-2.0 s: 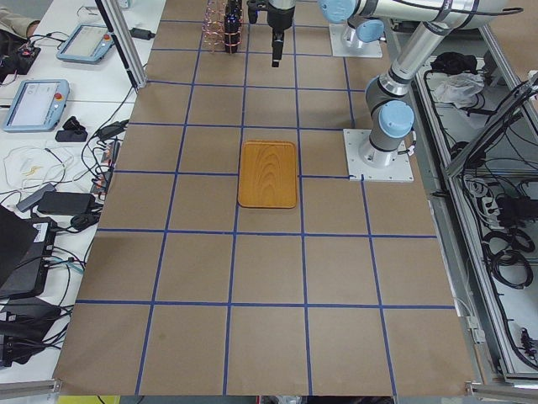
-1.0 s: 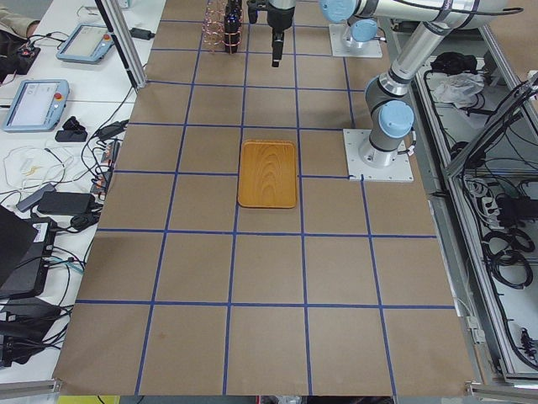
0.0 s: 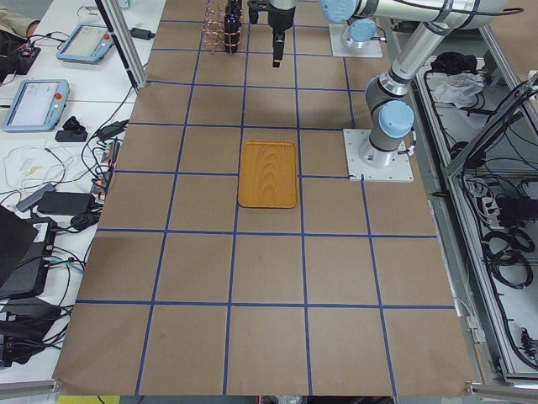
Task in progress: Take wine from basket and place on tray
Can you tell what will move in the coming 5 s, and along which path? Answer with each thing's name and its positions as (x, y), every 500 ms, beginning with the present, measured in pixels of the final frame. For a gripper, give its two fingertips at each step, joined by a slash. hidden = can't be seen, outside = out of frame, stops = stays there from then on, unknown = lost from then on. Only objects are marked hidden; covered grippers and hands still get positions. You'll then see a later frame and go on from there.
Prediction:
dark wine bottle: (234, 19) (234, 13) (236, 8) (245, 22) (254, 36) (262, 51) (267, 71) (267, 76) stops
robot's right gripper: outside outside outside outside outside (260, 29)/(264, 25) (266, 47)/(270, 43) (266, 51)/(273, 43) (256, 35)/(265, 23) outside outside

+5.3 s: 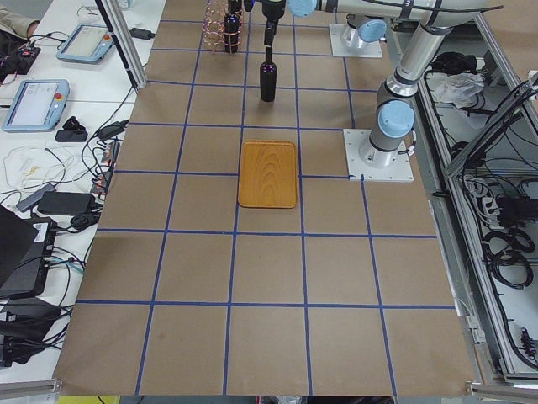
dark wine bottle: (267, 77) (267, 77) (267, 77) (267, 77) (267, 77) (264, 78) (260, 81) (259, 100) (259, 119) (261, 130) (262, 142)
robot's left gripper: (269, 52)/(273, 36) (268, 54)/(272, 39) (267, 62)/(271, 47) (269, 65)/(272, 53) (270, 64)/(272, 57) (269, 61)/(271, 56) (260, 65)/(262, 60) (255, 81)/(258, 75) (261, 107)/(264, 101) (268, 132)/(271, 126) (265, 136)/(268, 129)

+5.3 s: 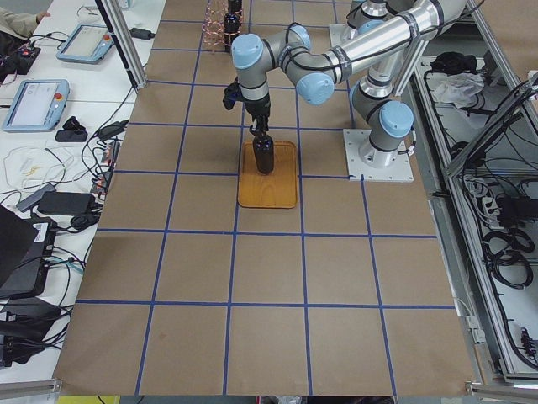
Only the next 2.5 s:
robot's left gripper: (263, 139)/(265, 132) (262, 141)/(264, 134) (265, 140)/(270, 124) (268, 106)/(271, 86) (269, 74)/(268, 56) (272, 63)/(272, 46)

